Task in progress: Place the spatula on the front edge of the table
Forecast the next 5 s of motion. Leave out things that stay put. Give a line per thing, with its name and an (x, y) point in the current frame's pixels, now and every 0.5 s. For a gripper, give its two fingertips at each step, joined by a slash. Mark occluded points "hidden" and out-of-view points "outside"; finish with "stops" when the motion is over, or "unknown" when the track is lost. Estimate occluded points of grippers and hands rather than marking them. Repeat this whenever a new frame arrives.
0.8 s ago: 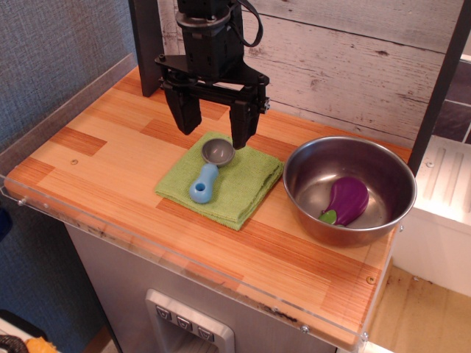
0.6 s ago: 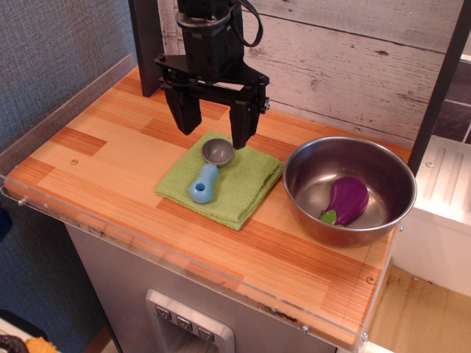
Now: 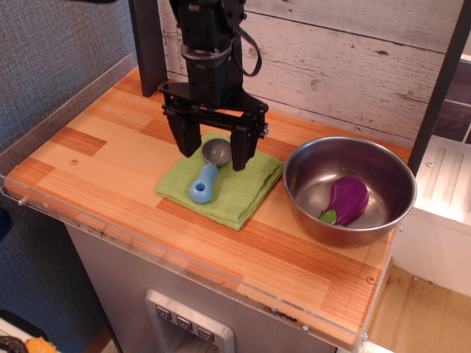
blue-handled gray scoop: (211, 170) (211, 170) (211, 170) (219, 170) (226, 191) (231, 216) (243, 221) (249, 232) (249, 237) stops
black robot gripper: (190, 156)/(238, 170) (186, 172)/(233, 187) (191, 180)/(222, 191) (201, 183)/(225, 193) (207, 208)/(231, 219) (212, 236)/(236, 249) (224, 241)/(248, 255) (226, 242)/(256, 257) (191, 208)/(236, 227) (159, 172)/(210, 191) (144, 150)/(192, 169)

